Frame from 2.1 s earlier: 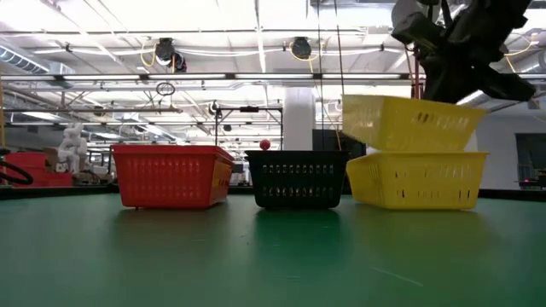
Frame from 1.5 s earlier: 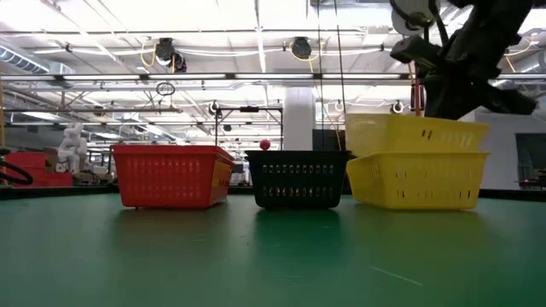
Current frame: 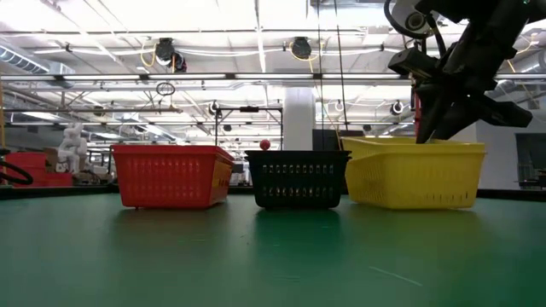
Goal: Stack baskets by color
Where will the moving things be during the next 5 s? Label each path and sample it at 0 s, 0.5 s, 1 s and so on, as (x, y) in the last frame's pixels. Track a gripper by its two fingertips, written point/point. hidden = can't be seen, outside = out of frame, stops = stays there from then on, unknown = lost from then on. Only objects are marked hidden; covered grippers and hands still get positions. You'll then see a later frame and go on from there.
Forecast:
robot's left gripper: outside outside outside outside outside outside (212, 9)/(210, 4) (195, 12)/(191, 4) (195, 11)/(191, 2) (199, 3)/outside (199, 2)/outside
robot's right gripper: (415, 144)/(422, 148) (414, 143)/(423, 149) (420, 145)/(429, 150) (451, 127)/(460, 134) (398, 18)/(399, 32) outside outside outside outside outside outside

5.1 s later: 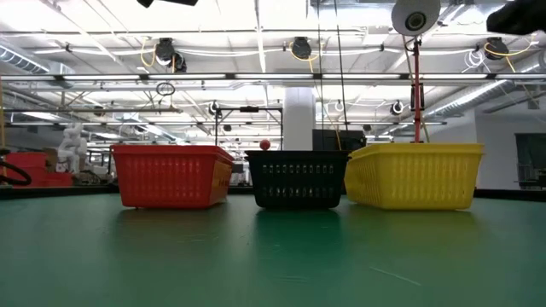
red plastic basket: hidden hidden hidden hidden hidden hidden (504, 115) (421, 78) (338, 42) (293, 22) (297, 27)
robot's left gripper: (199, 2)/outside (198, 1)/outside (198, 1)/outside (198, 0)/outside outside outside outside outside outside outside outside
robot's right gripper: outside outside outside outside outside outside outside (451, 24)/(451, 25) (334, 18)/(334, 18) (325, 33)/(326, 33) (324, 42)/(324, 42)

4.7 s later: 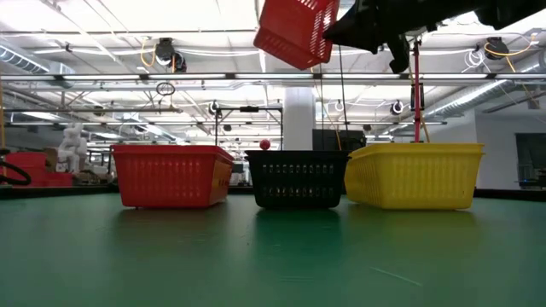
red plastic basket: (297, 25) (298, 28) (298, 31) (299, 34) (300, 37) (298, 35) (294, 29) (270, 20) (221, 9) hidden (195, 6)
robot's left gripper: outside outside (258, 18)/(281, 10) (267, 24)/(277, 21) (270, 32)/(279, 29) (275, 31)/(276, 30) (278, 29)/(278, 29) (255, 14)/(255, 14) outside outside outside
robot's right gripper: (325, 40)/(325, 40) (324, 44)/(324, 45) (324, 47)/(324, 47) (326, 50)/(326, 50) (326, 50)/(326, 51) (320, 44)/(322, 46) (313, 33)/(325, 45) (313, 3)/(325, 25) outside/(324, 22) (330, 15)/(328, 31) (339, 27)/(331, 41)

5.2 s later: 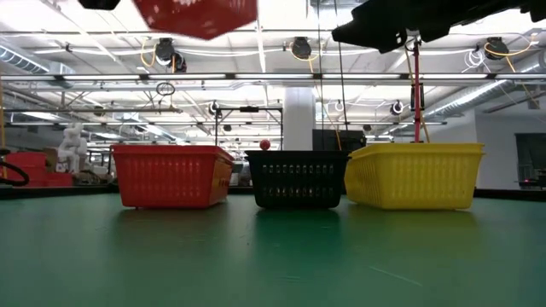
red plastic basket: (195, 6) (173, 43) (175, 90) (177, 118) (179, 127) (181, 136) (178, 149) (176, 162) (175, 167) stops
robot's left gripper: (175, 10)/(175, 10) (155, 49)/(155, 48) (154, 86)/(154, 86) (154, 110)/(154, 110) (156, 112)/(157, 112) (157, 124)/(159, 124) (155, 126)/(164, 124) (149, 113)/(169, 109) (163, 101)/(172, 97) (197, 69)/(201, 67) (188, 79)/(190, 75)
robot's right gripper: (348, 16)/(332, 35) (359, 6)/(337, 25) (359, 6)/(337, 26) (365, 3)/(340, 24) (364, 2)/(340, 24) (364, 1)/(340, 23) (364, 1)/(340, 24) (364, 1)/(340, 23) (363, 1)/(340, 25) (337, 19)/(329, 41) (318, 12)/(315, 33)

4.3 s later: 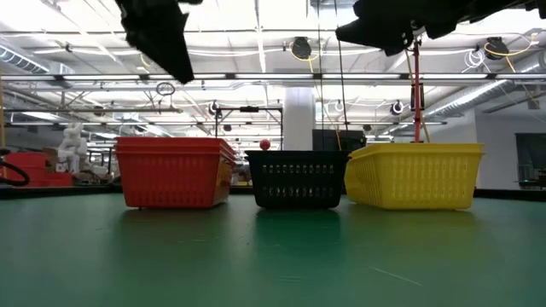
robot's left gripper: (187, 86)/(192, 84) (196, 75)/(199, 73) (188, 74)/(191, 69) (189, 77)/(192, 71) (188, 99)/(192, 95) (164, 129)/(165, 130) (159, 153)/(152, 158) (164, 160)/(153, 169) (165, 170)/(158, 175) (165, 179)/(159, 183) (165, 179)/(159, 183)
robot's right gripper: (350, 11)/(336, 34) (318, 7)/(315, 30) (327, 29)/(327, 49) (352, 31)/(350, 50) (372, 35)/(366, 54) (381, 32)/(371, 50) (383, 36)/(372, 53) (384, 43)/(374, 58) (383, 39)/(372, 55) (384, 35)/(372, 52) (383, 33)/(371, 51)

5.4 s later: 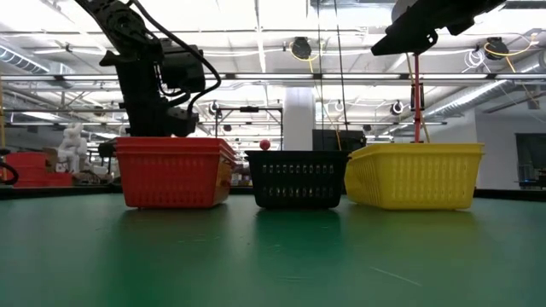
black plastic basket: hidden hidden hidden (234, 51) (259, 67) (284, 81) (284, 77) (286, 78) (294, 82) (306, 87) (296, 71)
robot's left gripper: (163, 180)/(161, 181) (164, 176)/(163, 176) (183, 122)/(183, 123) (220, 61)/(220, 62) (258, 58)/(258, 58) (265, 90)/(263, 91) (263, 86)/(262, 87) (263, 87)/(262, 88) (267, 85)/(265, 88) (271, 66)/(262, 83) (227, 13)/(230, 14)
robot's right gripper: (383, 33)/(371, 50) (383, 33)/(371, 51) (382, 32)/(371, 51) (371, 20)/(365, 42) outside/(346, 11) outside (314, 31)/(301, 29) (317, 50)/(306, 47) (323, 66)/(322, 65) (330, 74)/(330, 74) (337, 55)/(337, 55)

